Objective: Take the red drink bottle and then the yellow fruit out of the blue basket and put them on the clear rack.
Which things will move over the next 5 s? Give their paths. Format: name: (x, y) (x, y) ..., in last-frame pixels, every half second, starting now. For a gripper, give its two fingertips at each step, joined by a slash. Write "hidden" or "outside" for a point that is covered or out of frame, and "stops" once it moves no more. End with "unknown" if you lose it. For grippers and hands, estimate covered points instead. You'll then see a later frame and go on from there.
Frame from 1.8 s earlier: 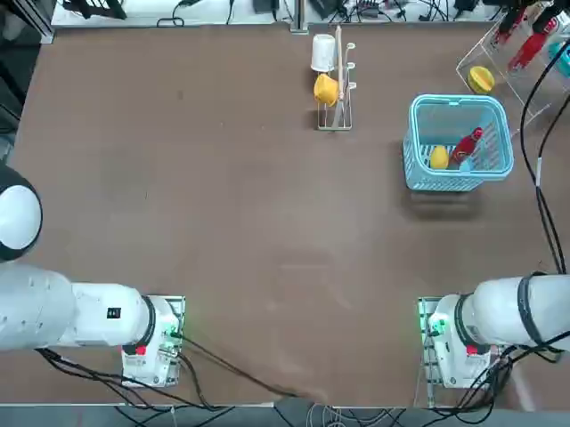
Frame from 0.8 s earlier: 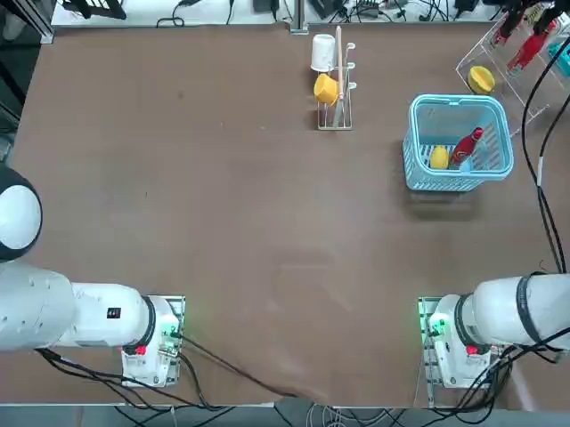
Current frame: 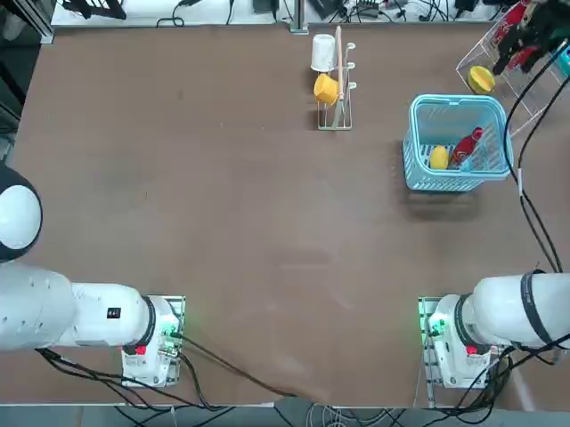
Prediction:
red drink bottle: (464, 149) (464, 149) (464, 149) (464, 149) (464, 149) (464, 149) (464, 149) (464, 149) (469, 135) (485, 107) (515, 71)
right gripper: (496, 72)/(525, 70) (483, 100)/(510, 98) (474, 120)/(499, 118) (469, 130)/(493, 129) (467, 133)/(489, 131) (467, 135)/(487, 134) (467, 137)/(483, 136) (468, 138)/(480, 137) (477, 119)/(490, 117) (496, 85)/(510, 82) (525, 49)/(539, 45)

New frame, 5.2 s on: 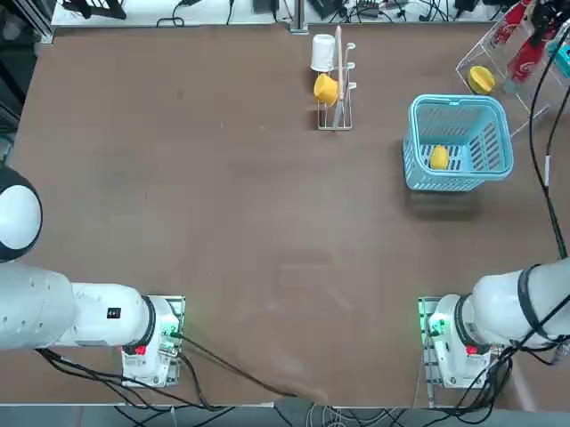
red drink bottle: (525, 64) (547, 67) (556, 70) (552, 72) (550, 77) (548, 81) (548, 80) (549, 79) (549, 79) (549, 79) hidden
right gripper: (534, 43)/(548, 38) (557, 47)/(568, 44) outside (566, 56)/(568, 55) (562, 62)/(568, 61) (560, 67)/(568, 65) (560, 61)/(568, 62) (564, 38)/(568, 41) (529, 38)/(549, 34) (497, 54)/(524, 50) (468, 89)/(495, 87)

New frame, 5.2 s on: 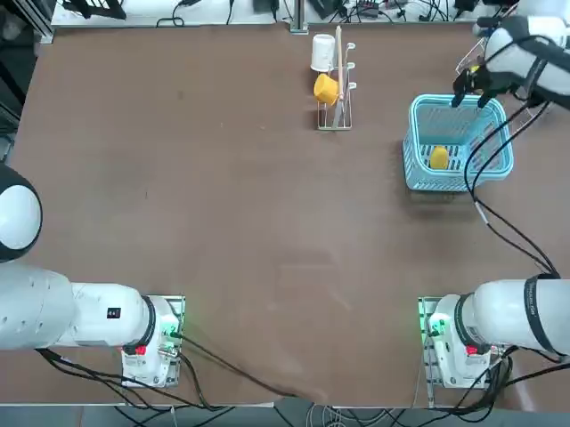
yellow lemon: (439, 158) (439, 158) (439, 158) (439, 158) (439, 158) (439, 159) (439, 159) (439, 160) (439, 160) (440, 153) (456, 134)
right gripper: (454, 106)/(481, 106) (445, 124)/(469, 125) (440, 132)/(463, 133) (434, 142)/(456, 143) (430, 153)/(452, 155) (429, 156)/(451, 158) (429, 160)/(450, 161) (430, 162)/(449, 163) (430, 161)/(449, 162) (431, 152)/(450, 154) (445, 134)/(468, 135)

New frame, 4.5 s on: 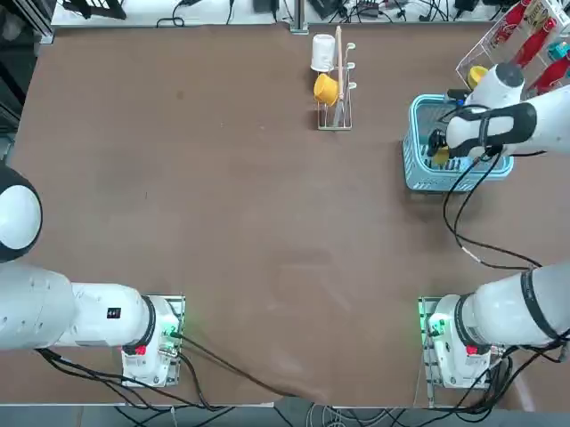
yellow lemon: (440, 153) (456, 134) (476, 109) (491, 89) (504, 81) (508, 89) (506, 97) (507, 101) (508, 103) (508, 112) (509, 115)
right gripper: (431, 152)/(450, 154) (445, 134)/(468, 135) (463, 111)/(488, 109) (478, 93)/(501, 87) (491, 88)/(511, 77) (498, 95)/(515, 85) (498, 100)/(513, 92) (499, 103)/(514, 95) (499, 105)/(515, 97) (496, 104)/(518, 95) (498, 93)/(522, 83)

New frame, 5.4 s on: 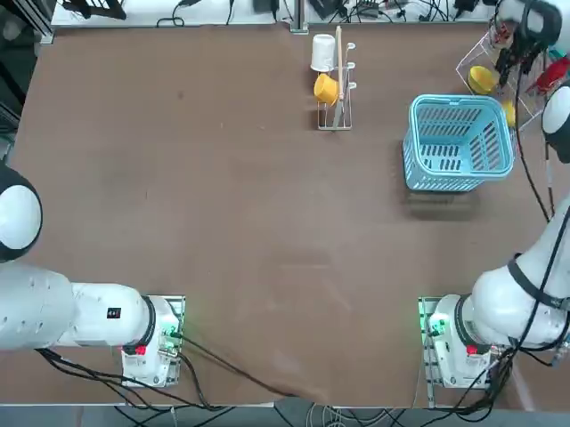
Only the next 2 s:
right gripper: (501, 83)/(525, 71) (504, 44)/(532, 36) (492, 23)/(524, 18) (495, 12)/(531, 9) (499, 33)/(532, 30)

